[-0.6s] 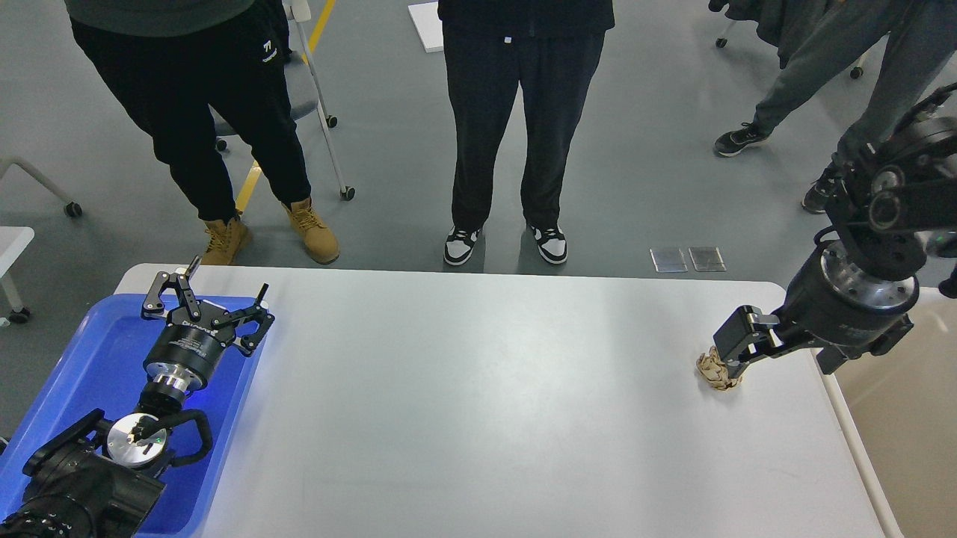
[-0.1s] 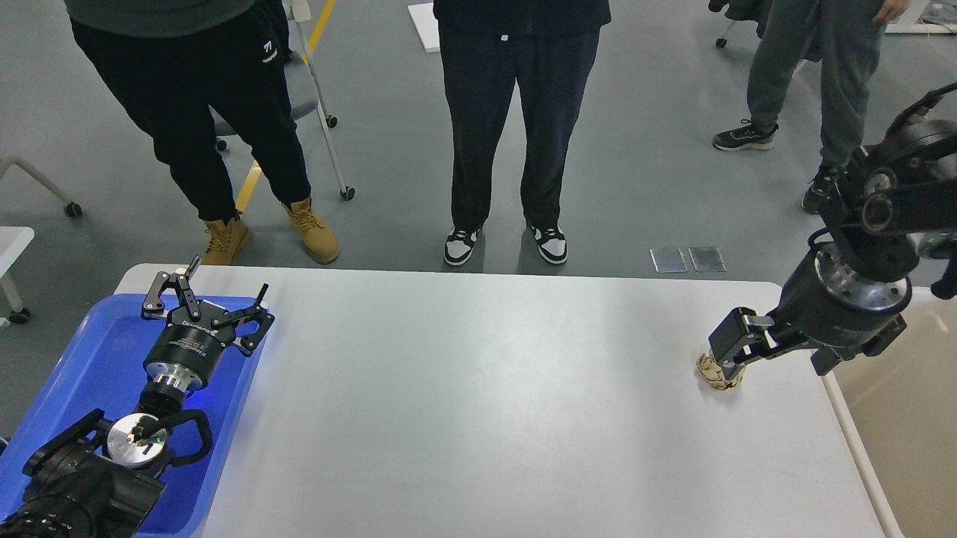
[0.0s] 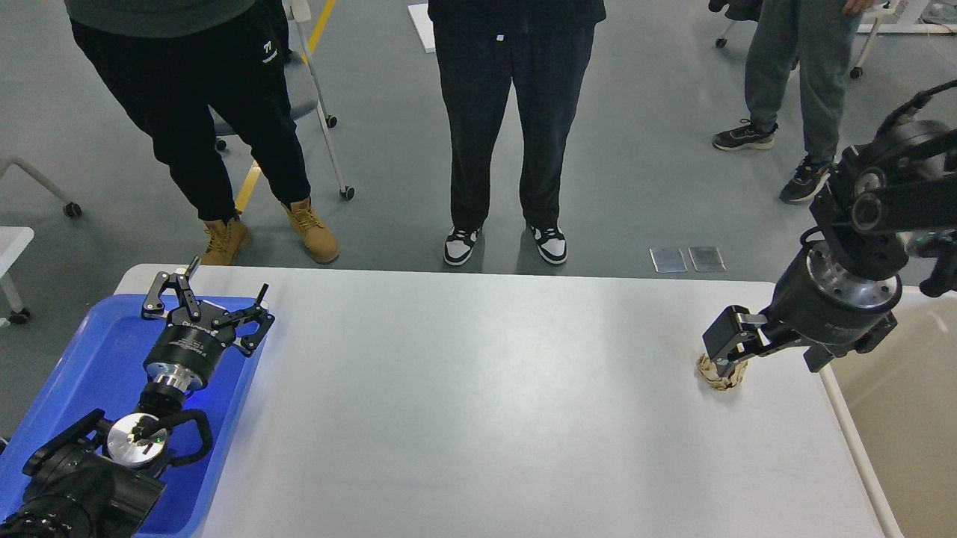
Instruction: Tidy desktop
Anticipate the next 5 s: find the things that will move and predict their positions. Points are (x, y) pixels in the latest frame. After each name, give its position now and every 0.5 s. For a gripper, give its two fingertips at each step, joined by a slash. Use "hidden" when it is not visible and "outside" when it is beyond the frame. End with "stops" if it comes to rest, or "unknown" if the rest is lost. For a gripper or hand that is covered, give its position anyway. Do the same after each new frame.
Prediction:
crumpled brown paper ball: (722, 368) (722, 368) (722, 368) (722, 368) (722, 368) (718, 371) (711, 377) (715, 372) (746, 326) (833, 201) (951, 112)
robot's right gripper: (710, 363)/(789, 361) (667, 337)/(738, 336) (653, 325)/(713, 325) (676, 345)/(735, 345) (686, 348)/(743, 345) (682, 355)/(727, 352) (695, 367)/(695, 367) (691, 365)/(691, 365) (749, 281)/(749, 281) (811, 167)/(811, 167) outside

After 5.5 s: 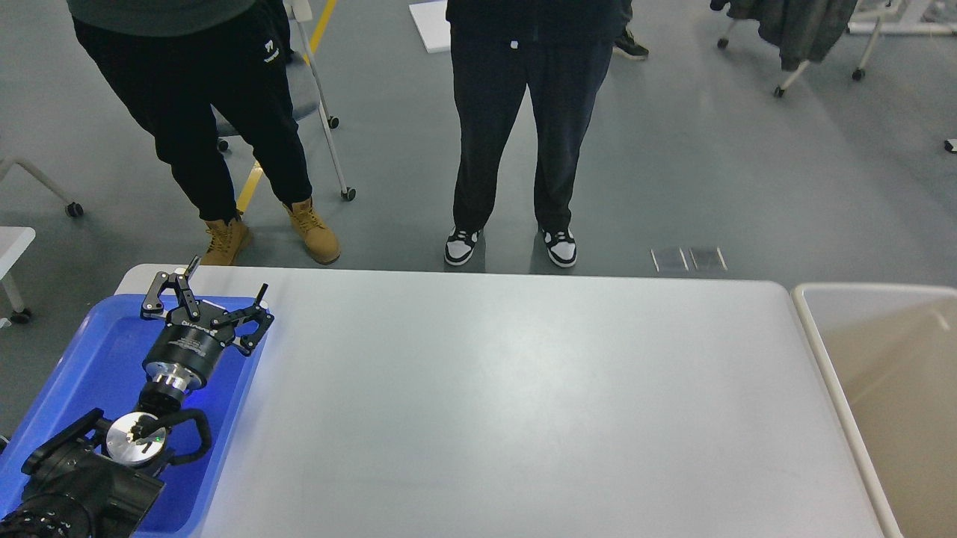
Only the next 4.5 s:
crumpled brown paper ball: hidden hidden (920, 355) (927, 400) hidden hidden hidden hidden hidden hidden
robot's right gripper: outside outside (944, 358)/(944, 358) outside/(938, 432) outside/(943, 425) (939, 231)/(921, 291) (818, 76)/(800, 143) (698, 94)/(664, 152) (690, 177)/(646, 221) (702, 224)/(654, 260)

